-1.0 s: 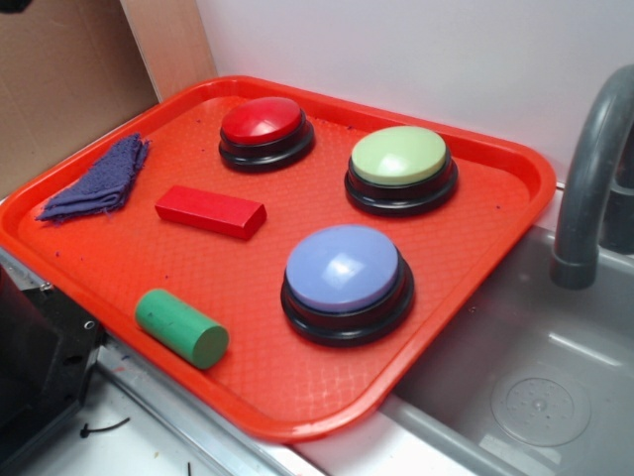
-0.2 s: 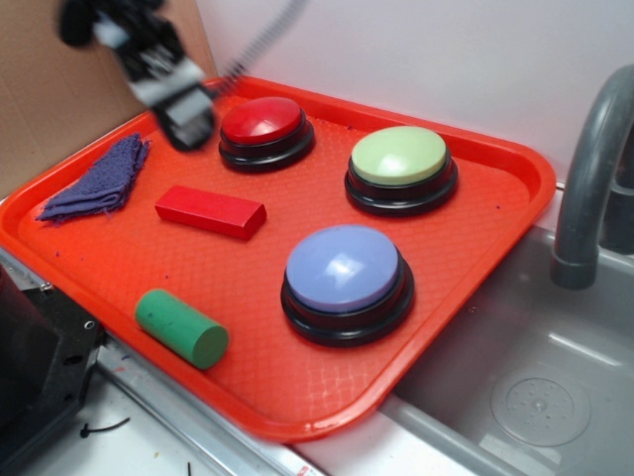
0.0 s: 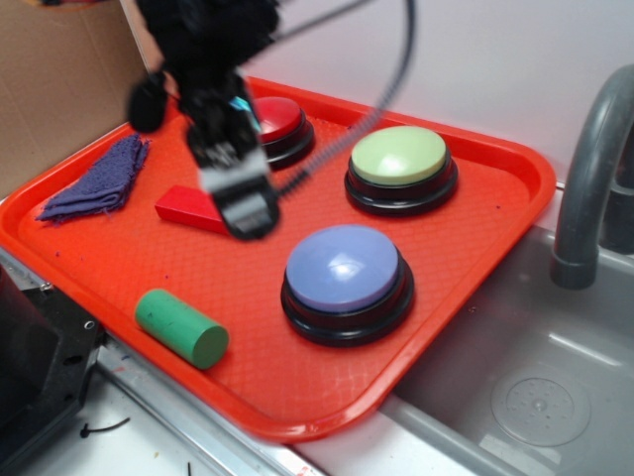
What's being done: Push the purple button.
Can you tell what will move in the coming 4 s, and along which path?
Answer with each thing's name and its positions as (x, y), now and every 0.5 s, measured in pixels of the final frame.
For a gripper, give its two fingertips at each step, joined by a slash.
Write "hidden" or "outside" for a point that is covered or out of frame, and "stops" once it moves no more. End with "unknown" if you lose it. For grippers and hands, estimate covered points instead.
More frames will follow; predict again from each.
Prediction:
robot's right gripper: (252, 147)/(266, 209) (334, 234)/(328, 304) (328, 242)/(318, 305) (328, 233)/(321, 295) (341, 223)/(335, 286) (351, 241)/(350, 299) (316, 180)/(311, 242) (297, 149)/(294, 210) (291, 121)/(289, 181)

